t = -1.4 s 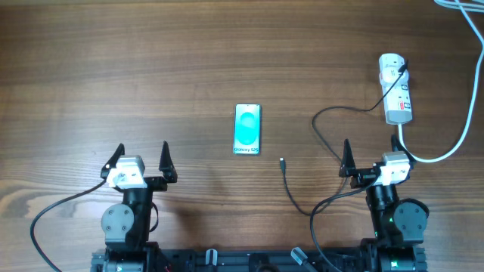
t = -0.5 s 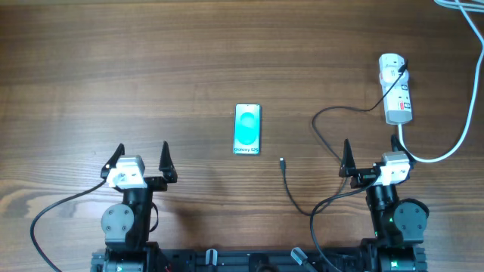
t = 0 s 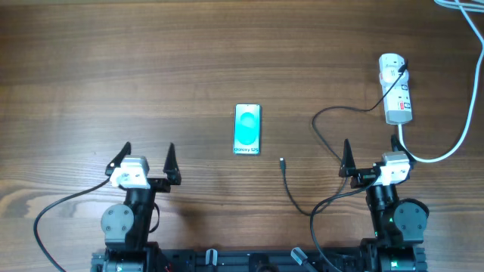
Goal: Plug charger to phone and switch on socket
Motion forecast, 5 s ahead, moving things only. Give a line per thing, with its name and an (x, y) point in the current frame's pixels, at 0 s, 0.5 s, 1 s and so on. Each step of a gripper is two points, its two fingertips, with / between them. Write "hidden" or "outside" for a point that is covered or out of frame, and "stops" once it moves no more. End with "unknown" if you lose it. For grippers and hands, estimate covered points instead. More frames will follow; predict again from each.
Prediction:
robot's left gripper: (131, 143)/(172, 145) (139, 139)/(179, 146) (128, 129)/(172, 136) (166, 108)/(200, 111) (194, 105)/(234, 102) (222, 133)/(258, 130) (233, 118)/(268, 116) (232, 129)/(266, 130) stops

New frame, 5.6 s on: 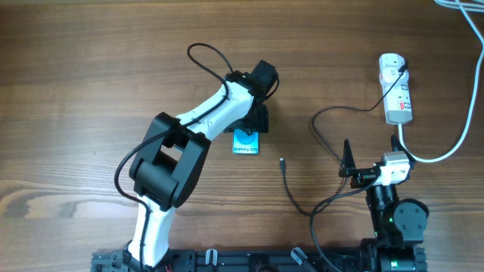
blue-screen smartphone: (246, 128) (250, 113) (255, 98) (247, 80) (238, 74) stops
robot's left gripper: (236, 129)/(259, 130) (237, 137)/(261, 137) (264, 123)/(284, 112) (245, 90)/(248, 62) (237, 87)/(239, 55) stops
robot's right gripper: (347, 140)/(390, 136) (347, 140)/(390, 136) (347, 140)/(390, 136) (347, 140)/(390, 136) (347, 140)/(390, 136) (347, 140)/(390, 136) (347, 140)/(390, 136) (347, 140)/(390, 136) (347, 140)/(390, 136) (347, 140)/(390, 136) (337, 143)/(371, 134)

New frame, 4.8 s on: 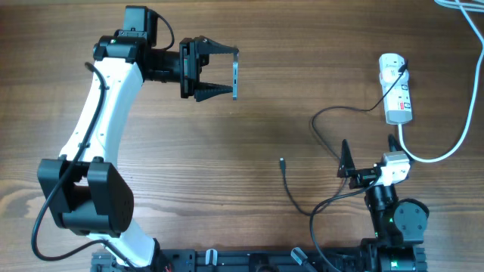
robot's right gripper: (344, 141)/(386, 136) (346, 142)/(382, 125) (325, 106)/(352, 94) (252, 106)/(299, 87) (210, 87)/(250, 80) (224, 76)/(245, 74) (230, 70)/(246, 69) (233, 68)/(240, 68) (236, 68)/(238, 68) (245, 68)/(246, 69) (246, 69)/(246, 70)

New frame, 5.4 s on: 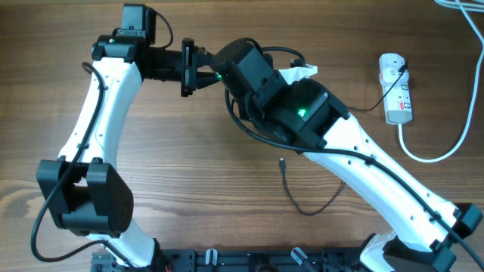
blue-screen smartphone: hidden hidden (225, 65) (200, 81) (202, 85) (201, 86) (201, 86) (201, 86) (209, 77) (229, 66) (260, 63)
black charging cable: (331, 150) (331, 150) (331, 150) (331, 150) (331, 150) (331, 150) (331, 150) (331, 150) (330, 150) (327, 146) (321, 138)
robot's left gripper: (234, 75)/(234, 65) (233, 71)/(233, 70) (224, 66)/(224, 66) (200, 83)/(200, 83) (200, 85)/(200, 85) (199, 85)/(200, 85) (199, 85)/(200, 85) (199, 85)/(200, 85) (200, 85)/(200, 85) (229, 58)/(229, 58) (260, 67)/(260, 67)
robot's right gripper: (245, 69)/(245, 71) (243, 48)/(263, 90) (319, 83)/(363, 102) (288, 147)/(320, 153) (282, 165)/(296, 166) (279, 172)/(288, 171) (279, 173)/(286, 172) (281, 172)/(285, 172) (283, 172)/(284, 172) (266, 158)/(266, 158) (266, 143)/(267, 143)

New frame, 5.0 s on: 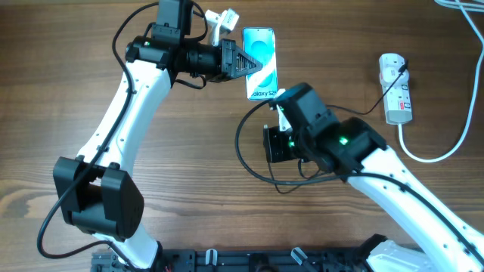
blue-screen smartphone: (260, 63) (265, 66) (269, 68) (270, 68) (268, 66) (267, 66) (262, 73) (250, 90) (254, 110) (255, 113) (255, 118)
robot's left gripper: (260, 67)/(260, 67) (266, 71)/(266, 71) (269, 73)/(269, 73) (269, 72)/(269, 72) (268, 71)/(268, 71) (266, 69)/(266, 69) (264, 71)/(264, 71) (248, 94)/(249, 94) (257, 114)/(258, 114) (256, 116)/(256, 116) (247, 123)/(258, 120)
robot's right gripper: (266, 143)/(267, 143) (268, 129)/(268, 129) (268, 126)/(269, 126) (271, 123)/(271, 123) (269, 120)/(269, 120) (269, 116)/(271, 115) (265, 116)/(285, 111) (263, 135)/(302, 132) (262, 140)/(301, 136) stops

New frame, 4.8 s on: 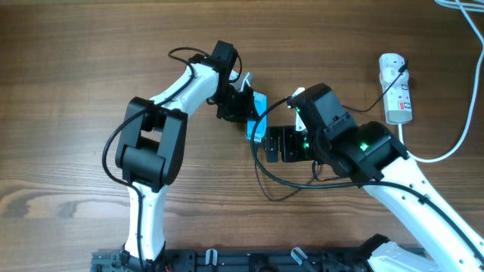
robot's left gripper: (254, 120)/(259, 119) (230, 121)/(261, 115) (179, 79)/(218, 67) (167, 73)/(208, 60) stops
robot's right gripper: (263, 143)/(302, 139) (268, 145)/(307, 142) (322, 107)/(363, 115) (418, 69)/(456, 91) (426, 78)/(458, 100) (411, 85)/(440, 105) (408, 84)/(436, 104) (405, 86)/(432, 106) (410, 89)/(439, 111) (385, 76)/(426, 92) (378, 125)/(422, 136)

